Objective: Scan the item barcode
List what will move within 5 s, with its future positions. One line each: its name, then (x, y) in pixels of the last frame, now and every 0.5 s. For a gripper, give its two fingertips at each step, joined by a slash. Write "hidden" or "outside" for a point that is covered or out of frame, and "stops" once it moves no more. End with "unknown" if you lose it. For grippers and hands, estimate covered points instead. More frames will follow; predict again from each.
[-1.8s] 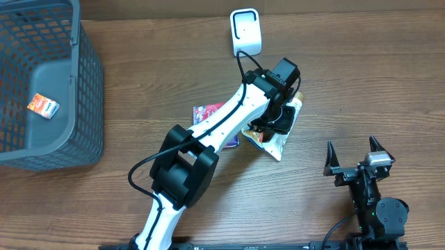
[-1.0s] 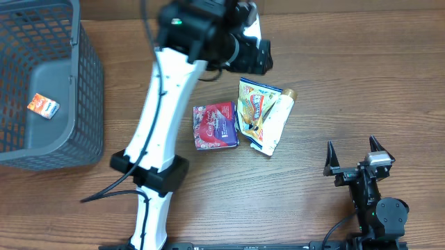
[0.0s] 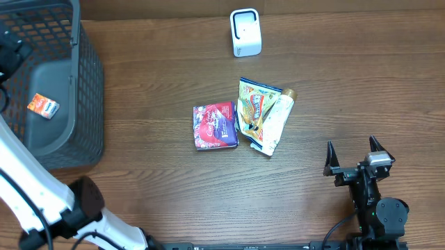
robot's left gripper: outside/(18, 47) (8, 102)/(34, 70) (13, 103)/(37, 75) (32, 112)/(54, 88) (36, 107)/(54, 87) (44, 104)/(58, 90) (43, 111)/(57, 97) (47, 117)/(60, 104) (42, 104)/(59, 85) (27, 62)/(44, 45) (33, 105)/(34, 104)

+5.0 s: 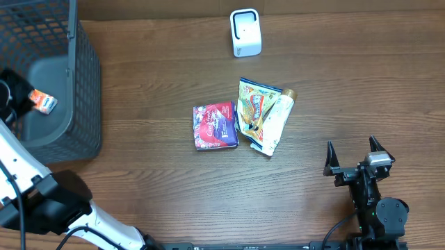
small orange packet: (42, 101) (42, 101) (40, 106) (41, 110) (42, 114) (42, 116) (42, 116) (42, 116) (42, 116) hidden hidden
grey plastic basket: (44, 77) (44, 77) (44, 84) (45, 88) (46, 92) stops
robot's left gripper: (34, 107)/(34, 107) (38, 133)/(38, 133) (27, 150)/(27, 150) (18, 165)/(18, 165) outside outside/(16, 70) (19, 118)/(35, 90) (30, 119)/(46, 98) (43, 125)/(59, 107) (50, 117)/(51, 117) (48, 105)/(48, 104)

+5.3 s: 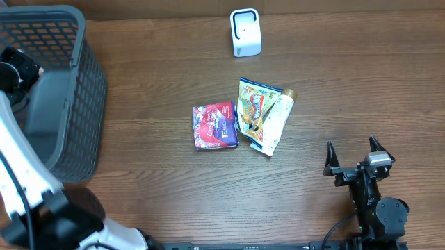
small orange packet: (32, 68) (124, 60) hidden (230, 121) stops
robot's left gripper: (35, 74)/(35, 73) (127, 70)/(128, 69) (220, 106)/(221, 106) (224, 120)/(246, 117) (208, 110)/(239, 102) (174, 128)/(211, 118) (164, 131)/(203, 122) (163, 131)/(202, 121) stops
robot's right gripper: (329, 142)/(369, 137) (329, 142)/(369, 137) (329, 142)/(369, 137) (329, 142)/(369, 137) (329, 142)/(369, 137) (329, 142)/(369, 137) (329, 142)/(369, 137) (329, 142)/(369, 137) (329, 142)/(369, 137) (330, 142)/(369, 137) (313, 153)/(351, 132)

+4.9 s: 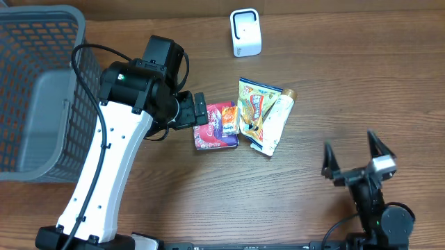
small orange packet: (230, 120) (230, 120) (230, 120) (230, 120) (230, 120) (230, 120) (230, 120) hidden hidden (228, 120) (250, 89)
robot's right gripper: (324, 143)/(363, 131) (311, 177)/(350, 144) (320, 119)/(359, 89) (288, 102)/(300, 86) (288, 93)/(314, 107) (264, 101)/(289, 111) (226, 106)/(251, 106) (220, 106)/(237, 105) (220, 122)/(238, 119) (228, 123)/(239, 122) (243, 113)/(243, 113)

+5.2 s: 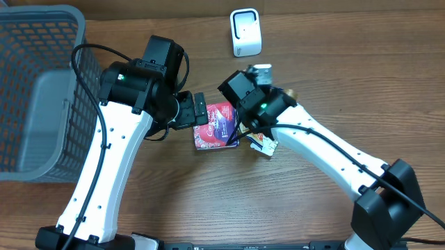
small orange packet: (261, 74) (357, 57) (349, 116) (341, 138) (332, 140) (332, 137) (332, 136) (330, 135) (335, 134) (327, 143) (311, 153)
robot's right gripper: (263, 102)/(263, 102) (351, 91)/(351, 91) (352, 126)/(353, 126) (350, 137)/(350, 137) (331, 138)/(336, 140) (326, 126)/(339, 129) (336, 125)/(361, 138) (326, 140)/(332, 144) (346, 135)/(347, 135) (329, 151)/(331, 151) (304, 155)/(311, 154)

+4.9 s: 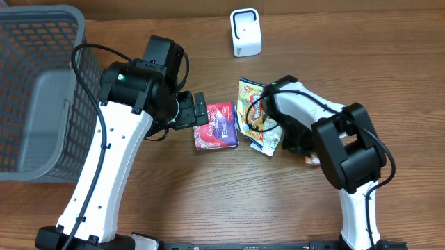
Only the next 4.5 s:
small orange packet: (311, 154) (308, 149) (307, 147) (307, 146) (306, 147) (305, 155) (305, 155) (305, 155) (303, 154) (325, 153)
robot's right gripper: (312, 158)/(319, 157) (287, 139)/(309, 137) (298, 133)/(319, 134) (293, 134)/(313, 133) (303, 136)/(311, 136) (318, 129)/(320, 129) (344, 104)/(367, 113) (304, 144)/(320, 160) (301, 159)/(306, 165) (328, 156)/(328, 156)

